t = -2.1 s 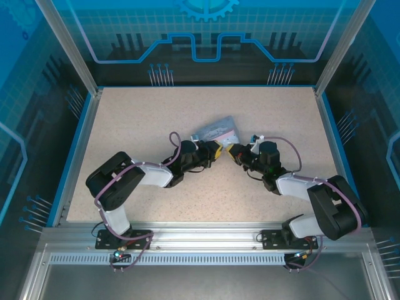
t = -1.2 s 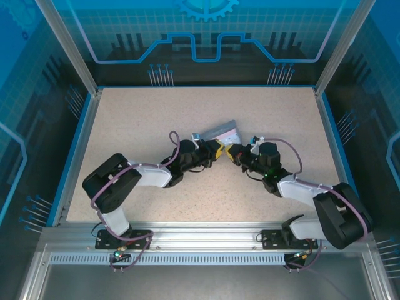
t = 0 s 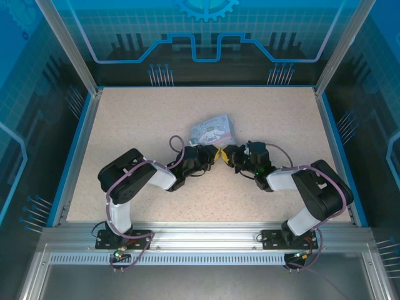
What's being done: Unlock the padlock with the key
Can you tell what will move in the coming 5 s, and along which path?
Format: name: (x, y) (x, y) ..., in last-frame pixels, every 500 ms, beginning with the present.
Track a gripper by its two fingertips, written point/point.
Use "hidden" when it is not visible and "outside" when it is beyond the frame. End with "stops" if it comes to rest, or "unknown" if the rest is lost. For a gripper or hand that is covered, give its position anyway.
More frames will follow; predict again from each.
light blue tin box: (214, 133) (216, 137) (216, 138) (219, 140) stops
small metal keys: (218, 152) (221, 159) stops
robot's right gripper: (222, 149)/(222, 152) (231, 144)/(235, 158) (226, 157)/(236, 157) (223, 166)/(231, 163) (221, 167)/(228, 165) (219, 162)/(225, 159) (221, 162)/(223, 161) (222, 161)/(223, 161) (222, 157)/(228, 156) (222, 160)/(228, 157) (220, 165)/(226, 162)

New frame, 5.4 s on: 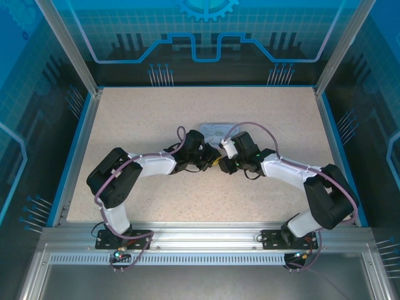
light blue tin box: (220, 140) (220, 140) (220, 140) (219, 141) (218, 142) (216, 140) stops
small metal keys: (220, 160) (220, 160) (219, 161) (218, 164) (216, 167) (215, 167) stops
robot's left gripper: (219, 159)/(220, 157) (220, 159)/(221, 157) (219, 157)/(220, 155) (216, 161)/(217, 160) (214, 164)/(217, 161) (205, 171)/(213, 165) (199, 159)/(208, 151) (187, 136)/(202, 124) (184, 135)/(199, 123) (185, 132)/(200, 121) (181, 135)/(197, 126)
robot's right gripper: (221, 164)/(224, 162) (221, 163)/(221, 162) (218, 160)/(221, 160) (222, 157)/(230, 159) (219, 160)/(228, 163) (218, 155)/(227, 159) (218, 150)/(227, 153) (214, 159)/(221, 159) (213, 159)/(218, 159) (215, 159)/(217, 159) (218, 160)/(219, 160)

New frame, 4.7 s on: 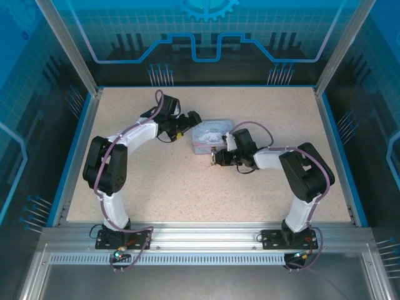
light blue tin box: (213, 137) (215, 138) (217, 139) (219, 140) (220, 140) (221, 139) stops
small blue padlock: (214, 158) (217, 158) (221, 159) (224, 159) (224, 158) (226, 156) (231, 154) (236, 151) (241, 149) (248, 158) (248, 158)
small metal keys: (212, 164) (215, 165) (217, 165) (220, 165) (218, 165) (220, 163) (225, 160) (230, 157) (235, 154) (241, 161) (241, 161)
robot's left gripper: (183, 134)/(199, 123) (181, 139)/(198, 131) (187, 144)/(207, 141) (186, 144)/(207, 143) (188, 144)/(208, 143) (190, 143)/(209, 143) (193, 143)/(211, 142) (196, 143)/(213, 142) (196, 143)/(214, 142) (191, 145)/(211, 144) (154, 125)/(177, 123)
robot's right gripper: (215, 159)/(217, 159) (222, 161)/(223, 161) (224, 161)/(225, 161) (224, 161)/(225, 162) (224, 160)/(224, 161) (226, 158)/(226, 158) (227, 154)/(227, 154) (233, 150)/(233, 150) (241, 152)/(241, 152) (249, 153)/(258, 164) (277, 139)/(295, 152)

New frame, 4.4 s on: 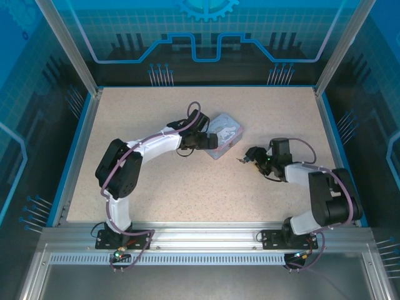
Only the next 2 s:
robot's left gripper: (192, 145)/(213, 144) (164, 124)/(187, 121) (123, 148)/(146, 145) (123, 145)/(145, 142) (127, 142)/(148, 141)
robot's right gripper: (247, 154)/(254, 163) (268, 139)/(285, 152) (282, 146)/(304, 154) (267, 142)/(289, 143) (262, 140)/(284, 139)

